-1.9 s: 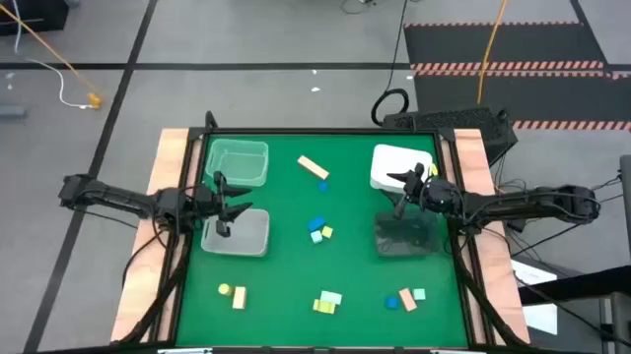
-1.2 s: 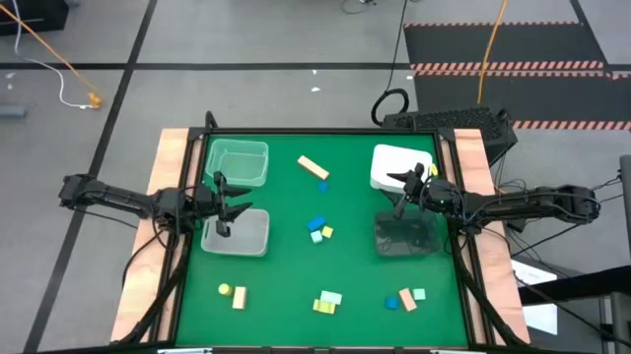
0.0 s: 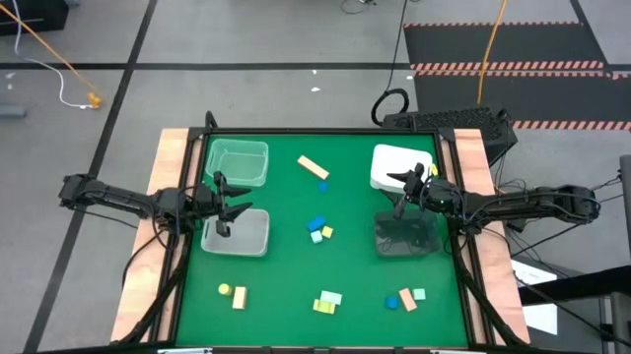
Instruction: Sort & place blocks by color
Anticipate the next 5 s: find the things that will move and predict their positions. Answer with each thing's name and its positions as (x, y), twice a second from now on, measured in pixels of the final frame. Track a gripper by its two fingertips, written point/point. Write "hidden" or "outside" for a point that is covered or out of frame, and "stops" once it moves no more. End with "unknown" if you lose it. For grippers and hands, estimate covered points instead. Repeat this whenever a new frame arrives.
robot's left gripper: (251, 191)/(252, 204) (251, 192)/(252, 204) (251, 191)/(252, 204) (251, 191)/(252, 204) (251, 191)/(252, 204) (248, 188)/(249, 200) (233, 176)/(231, 188) (230, 174)/(226, 183) (223, 172)/(214, 178) (232, 172)/(225, 179) (248, 162)/(247, 171)
robot's right gripper: (380, 189)/(386, 176) (379, 188)/(386, 175) (386, 171)/(388, 165) (396, 163)/(394, 158) (396, 164)/(393, 159) (394, 157)/(391, 149) (375, 158)/(376, 150) (373, 158)/(374, 150) (348, 164)/(350, 154) (315, 171)/(321, 160) (304, 167)/(314, 159)

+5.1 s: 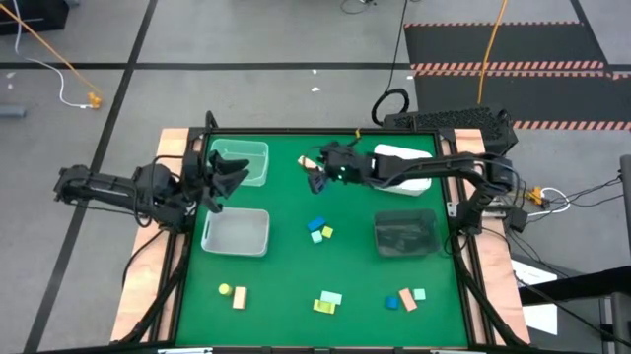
long wooden block: (313, 167) (313, 167) (313, 167) (313, 167) (316, 155) (320, 142) (329, 130) (383, 148) hidden hidden hidden
robot's left gripper: (249, 161)/(249, 170) (247, 147)/(249, 156) (246, 141)/(248, 148) (246, 141)/(248, 148) (246, 142)/(248, 148) (248, 144)/(250, 151) (256, 162)/(256, 168) (257, 169)/(257, 176) (259, 172)/(259, 179) (260, 175)/(261, 182) (260, 177)/(262, 184)
robot's right gripper: (306, 167)/(317, 158) (312, 166)/(324, 156) (313, 172)/(325, 161) (313, 177)/(325, 166) (316, 174)/(321, 169) (314, 164)/(318, 160) (335, 142)/(341, 137) (387, 159)/(394, 156) (405, 179)/(412, 177) (396, 175)/(406, 173) (359, 165)/(372, 161)

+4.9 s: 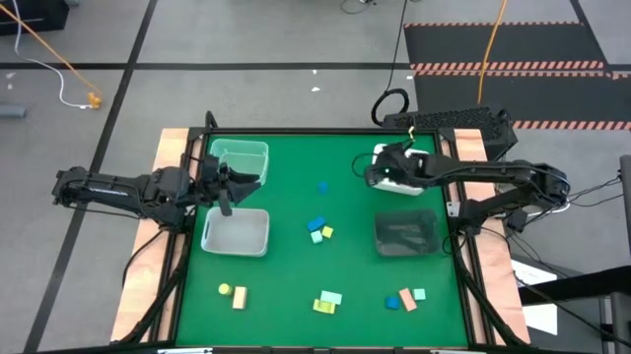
blue cube: (322, 186) (322, 186) hidden hidden hidden hidden hidden (304, 169) (301, 172) (297, 175) (293, 175)
robot's left gripper: (260, 177)/(261, 184) (260, 178)/(262, 186) (260, 178)/(262, 186) (260, 177)/(262, 185) (260, 177)/(262, 185) (260, 177)/(262, 185) (260, 173)/(262, 182) (275, 170)/(278, 173) (293, 174)/(294, 174) stops
robot's right gripper: (369, 167)/(382, 164) (324, 179)/(332, 174) (309, 196)/(318, 189) (313, 183)/(324, 177) (317, 190)/(329, 185) (320, 188)/(327, 184) (311, 194)/(316, 190) (305, 177)/(307, 169) (300, 176)/(301, 167) (291, 182)/(292, 173) (289, 179)/(290, 170)

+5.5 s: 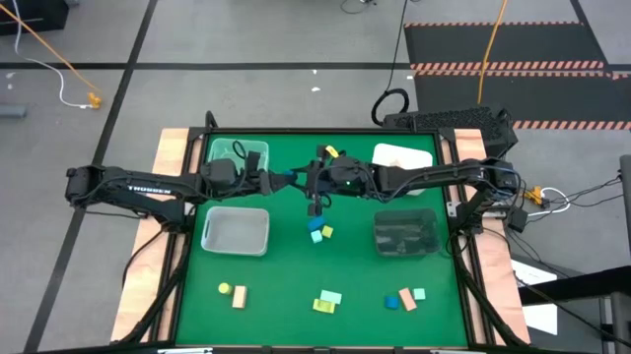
blue cube: (290, 176) (287, 164) hidden (249, 174) (251, 175) (251, 175) (251, 175) hidden hidden hidden hidden
mint green cube: (317, 237) (317, 237) (317, 237) (317, 237) (317, 237) (317, 237) (317, 237) (317, 237) (317, 237) (317, 237) (321, 204)
robot's left gripper: (296, 177)/(297, 177) (292, 163)/(294, 164) (266, 157)/(270, 157) (245, 162)/(251, 163) (244, 161)/(256, 162) (266, 159)/(275, 159) (285, 158)/(289, 159) (292, 160)/(293, 161) (293, 166)/(293, 167) (294, 167)/(293, 168) (295, 176)/(295, 178)
robot's right gripper: (290, 182)/(292, 171) (317, 181)/(323, 165) (342, 185)/(351, 175) (325, 189)/(332, 181) (330, 185)/(332, 177) (330, 198)/(337, 188) (324, 216)/(332, 206) (311, 238)/(312, 225) (313, 246)/(311, 232) (313, 244)/(312, 237) (320, 216)/(320, 208)

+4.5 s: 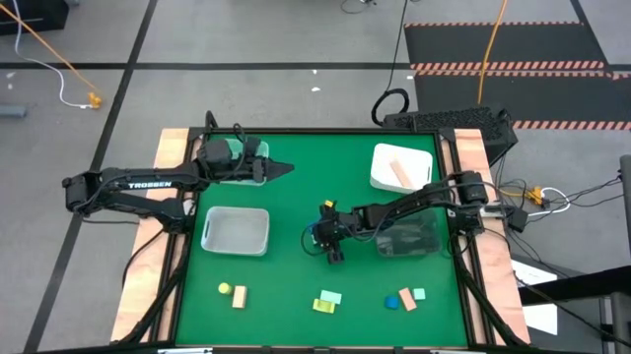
mint green cube: (317, 237) (321, 204) (322, 178) (308, 180) (300, 183) stops
robot's left gripper: (294, 167)/(293, 168) (295, 176)/(295, 178) (292, 166)/(285, 170) (297, 174)/(290, 176) (299, 181)/(291, 183) (297, 173)/(289, 175) (300, 179)/(293, 180) (313, 185)/(304, 188) (313, 185)/(308, 187) (311, 180)/(307, 181) (313, 189)/(309, 190)
robot's right gripper: (313, 244)/(312, 237) (320, 216)/(320, 208) (317, 178)/(319, 168) (301, 185)/(302, 175) (297, 188)/(299, 178) (297, 185)/(300, 175) (297, 185)/(299, 176) (296, 183)/(298, 174) (299, 191)/(300, 181) (299, 200)/(301, 185) (313, 204)/(316, 188)

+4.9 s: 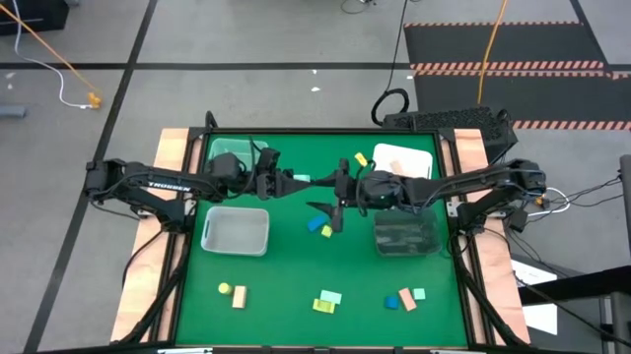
mint green cube: (302, 180) hidden hidden hidden hidden hidden hidden (246, 226) stops
robot's left gripper: (313, 184)/(309, 185) (302, 215)/(301, 216) (250, 227)/(254, 230) (236, 224)/(243, 228) (235, 224)/(245, 230) (232, 231)/(245, 239) (239, 232)/(250, 238) (264, 214)/(266, 219) (268, 202)/(264, 207) (269, 179)/(269, 181) (289, 185)/(289, 186)
robot's right gripper: (307, 203)/(310, 186) (335, 218)/(338, 203) (339, 226)/(342, 211) (333, 233)/(337, 219) (327, 239)/(331, 226) (324, 237)/(329, 224) (321, 238)/(325, 227) (324, 238)/(326, 232) (342, 215)/(344, 208) (395, 240)/(395, 232) (409, 247)/(408, 239)

